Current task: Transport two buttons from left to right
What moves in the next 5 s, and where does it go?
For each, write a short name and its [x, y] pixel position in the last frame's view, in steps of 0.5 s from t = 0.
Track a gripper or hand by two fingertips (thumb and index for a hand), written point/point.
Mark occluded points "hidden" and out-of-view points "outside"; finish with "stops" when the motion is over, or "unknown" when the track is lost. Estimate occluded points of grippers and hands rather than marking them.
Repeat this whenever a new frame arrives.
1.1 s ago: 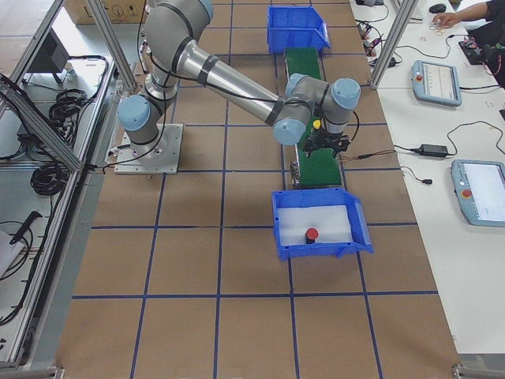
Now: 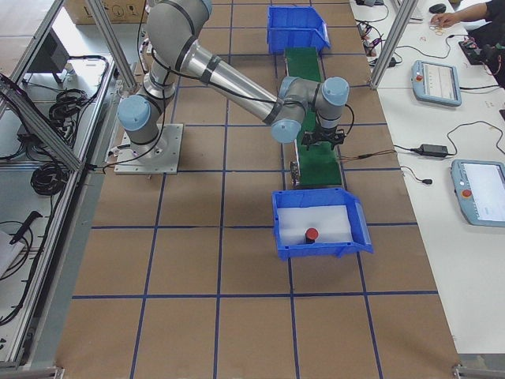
yellow push button: hidden hidden hidden [319, 146] [320, 161] [322, 177] [324, 193] [317, 205] [309, 215] stops
robot's right gripper: [309, 148]/[331, 148] [308, 146]/[330, 146] [308, 146]/[330, 146] [308, 146]/[330, 146] [313, 149]/[325, 149] [320, 148]/[330, 147] [319, 192]/[331, 192] [305, 220]/[317, 221] [299, 220]/[314, 221] [293, 198]/[319, 200] [266, 143]/[293, 151]

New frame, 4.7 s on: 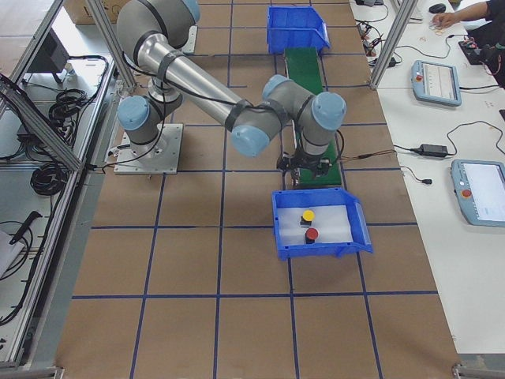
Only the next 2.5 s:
human hand: [440, 26]/[432, 22] [440, 26]/[432, 22] [440, 26]/[432, 22] [439, 25]/[432, 21] [438, 20]/[432, 16] [437, 14]/[431, 10]
robot's right gripper: [285, 175]/[312, 178] [258, 127]/[284, 136] [261, 94]/[283, 104] [264, 62]/[279, 75] [273, 54]/[278, 68] [280, 52]/[283, 67]

